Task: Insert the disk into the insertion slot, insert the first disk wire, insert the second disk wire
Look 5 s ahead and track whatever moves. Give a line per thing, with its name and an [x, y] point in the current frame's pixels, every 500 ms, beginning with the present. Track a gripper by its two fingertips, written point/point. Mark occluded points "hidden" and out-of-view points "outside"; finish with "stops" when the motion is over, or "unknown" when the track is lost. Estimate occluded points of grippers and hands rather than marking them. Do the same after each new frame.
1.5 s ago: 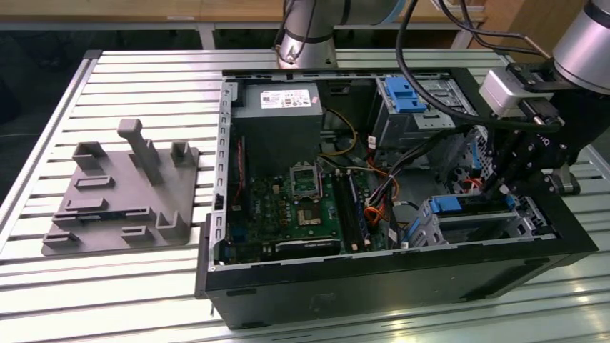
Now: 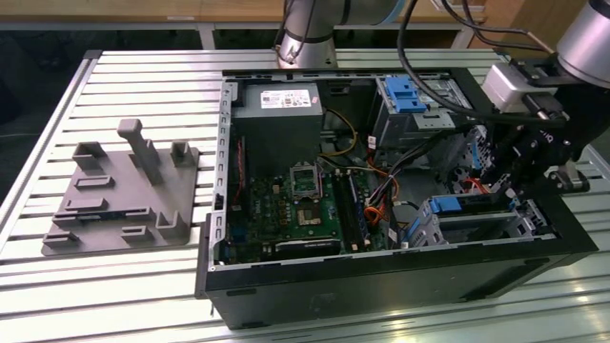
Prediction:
gripper: [488, 185]/[498, 201] [496, 172]/[509, 192] [497, 168]/[511, 189] [497, 168]/[511, 189] [497, 168]/[511, 189] [496, 168]/[510, 188] [490, 158]/[504, 177] [484, 149]/[498, 167] stops

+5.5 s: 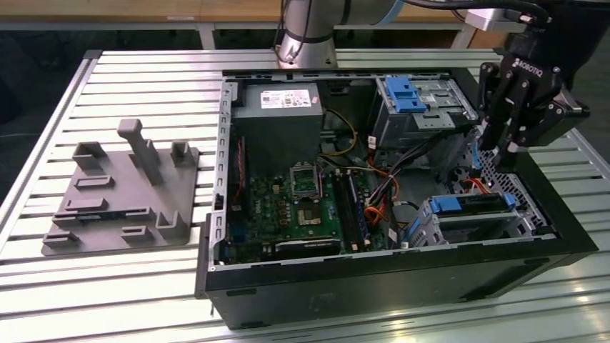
gripper: [485, 152]/[500, 166] [485, 151]/[500, 165] [484, 152]/[500, 166] [483, 152]/[498, 166] [481, 152]/[497, 164] [476, 143]/[492, 154] [475, 143]/[491, 154] [473, 146]/[489, 156] [471, 149]/[487, 159] [469, 152]/[485, 163] [466, 156]/[482, 166]

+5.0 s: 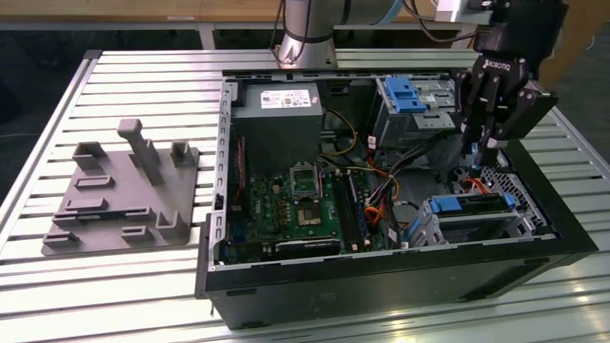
gripper: [466, 156]/[482, 166] [465, 159]/[480, 169] [466, 160]/[482, 171] [467, 161]/[483, 172] [468, 163]/[484, 173] [469, 166]/[485, 175] [470, 167]/[483, 175] [470, 169]/[481, 176] stops

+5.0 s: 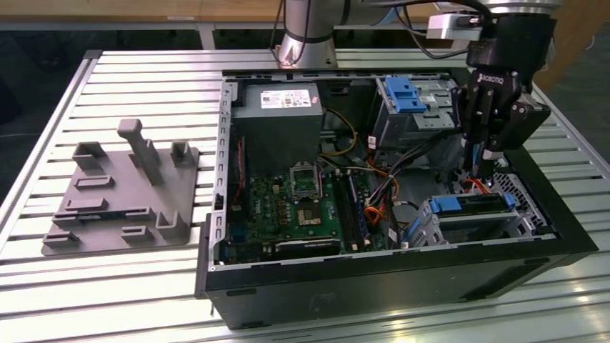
gripper: [467, 171]/[479, 178] [470, 173]/[474, 176] [468, 173]/[470, 174] [468, 173]/[470, 175] [469, 178]/[471, 179] [467, 176]/[468, 178] [466, 173]/[467, 175] [468, 174]/[470, 176] [465, 172]/[467, 174] [464, 172]/[466, 175] [467, 177]/[468, 179]

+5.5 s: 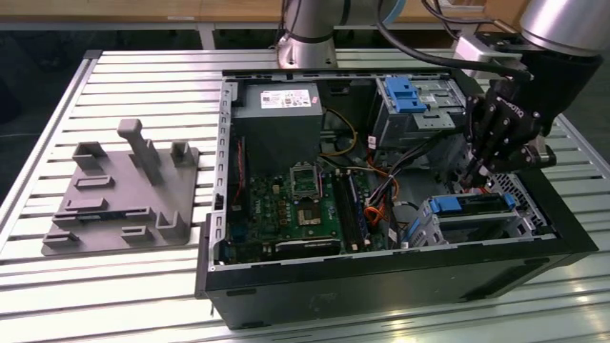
gripper: [469, 182]/[471, 184] [471, 185]/[472, 188] [471, 187]/[473, 189] [472, 189]/[474, 191] [472, 189]/[474, 191] [473, 189]/[475, 192] stops

